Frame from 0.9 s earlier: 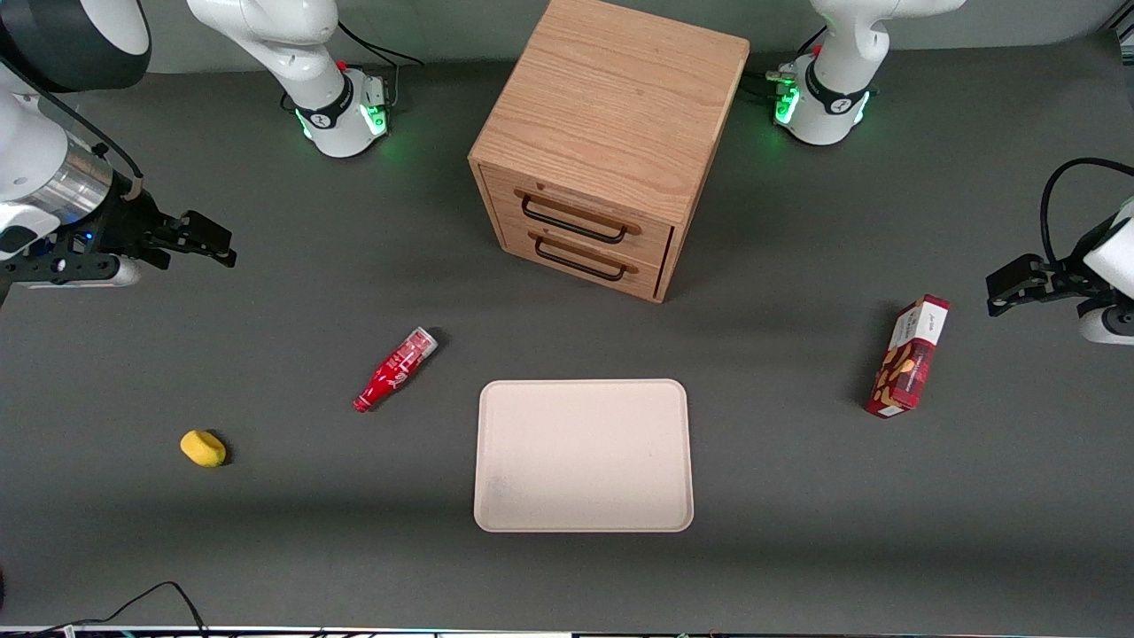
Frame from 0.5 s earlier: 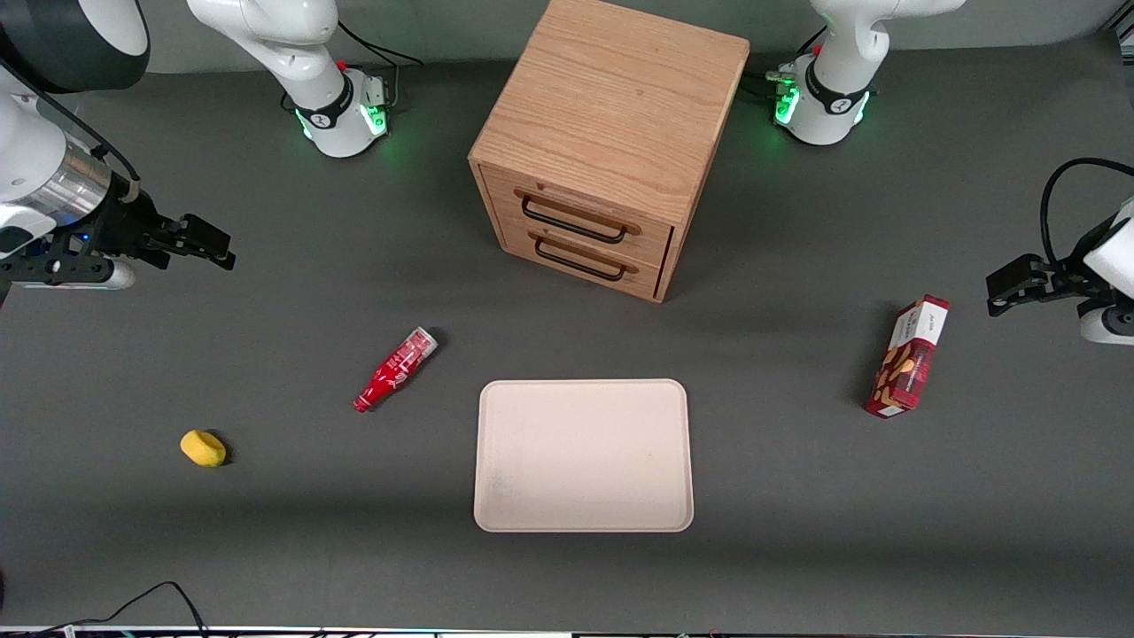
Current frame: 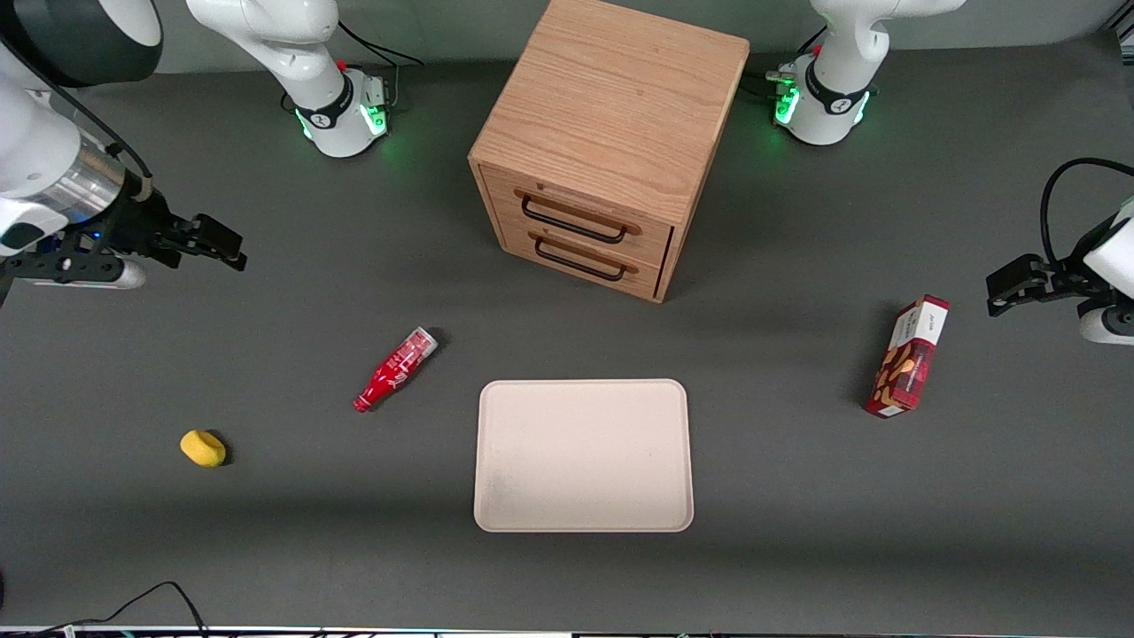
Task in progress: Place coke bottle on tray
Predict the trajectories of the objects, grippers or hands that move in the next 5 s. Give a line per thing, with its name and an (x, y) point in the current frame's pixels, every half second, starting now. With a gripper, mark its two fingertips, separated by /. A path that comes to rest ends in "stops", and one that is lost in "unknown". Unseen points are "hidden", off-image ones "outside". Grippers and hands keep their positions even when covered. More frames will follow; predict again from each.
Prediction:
red coke bottle: (397, 369) (397, 369) (397, 369) (397, 369) (397, 369) (397, 369) (394, 373) (392, 396) (439, 427) (482, 445) (503, 431)
gripper: (184, 263)/(245, 266) (254, 289)/(311, 297) (345, 323)/(393, 348) (380, 346)/(416, 378) (377, 346)/(408, 378) (389, 347)/(419, 379) (398, 357)/(415, 375) (386, 383)/(406, 402) (437, 417)/(467, 425) (474, 438)/(503, 436) (495, 421)/(521, 420)

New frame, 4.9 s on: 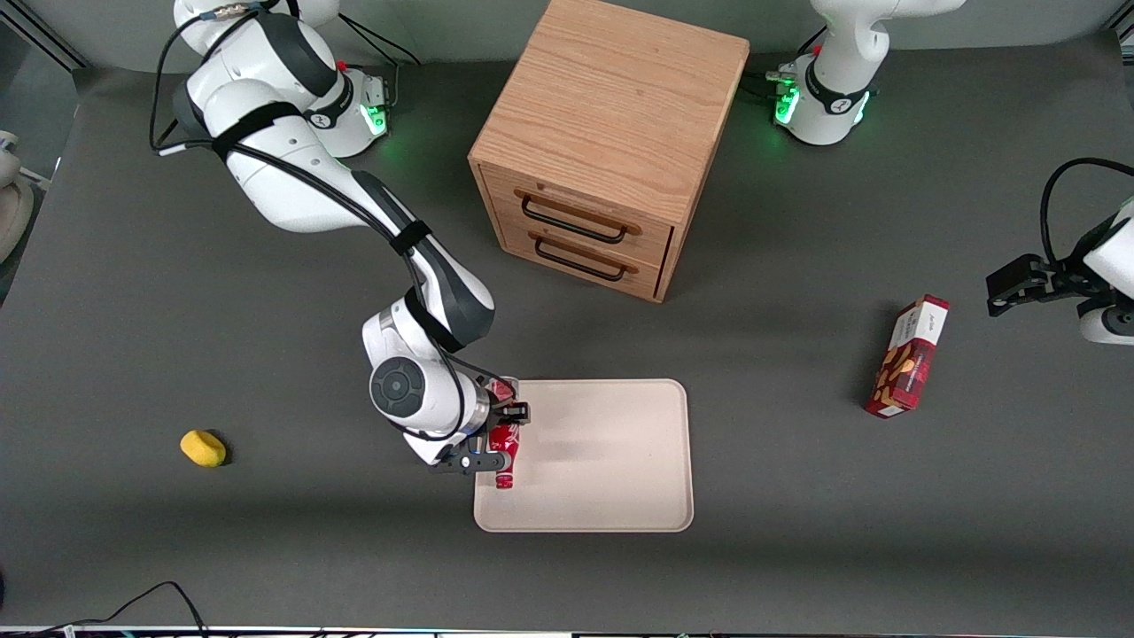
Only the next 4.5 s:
red coke bottle: (503, 431) (503, 433) (500, 435) (504, 436) (516, 436) (523, 436) (529, 435) (536, 434) (548, 434) (560, 434)
gripper: (496, 422)/(522, 420) (496, 425)/(522, 424) (489, 429)/(520, 427) (481, 431)/(526, 429) (482, 432)/(527, 430) (488, 430)/(534, 427) (474, 437)/(523, 436) (323, 419)/(376, 423) (194, 333)/(254, 338) (175, 271)/(237, 277)

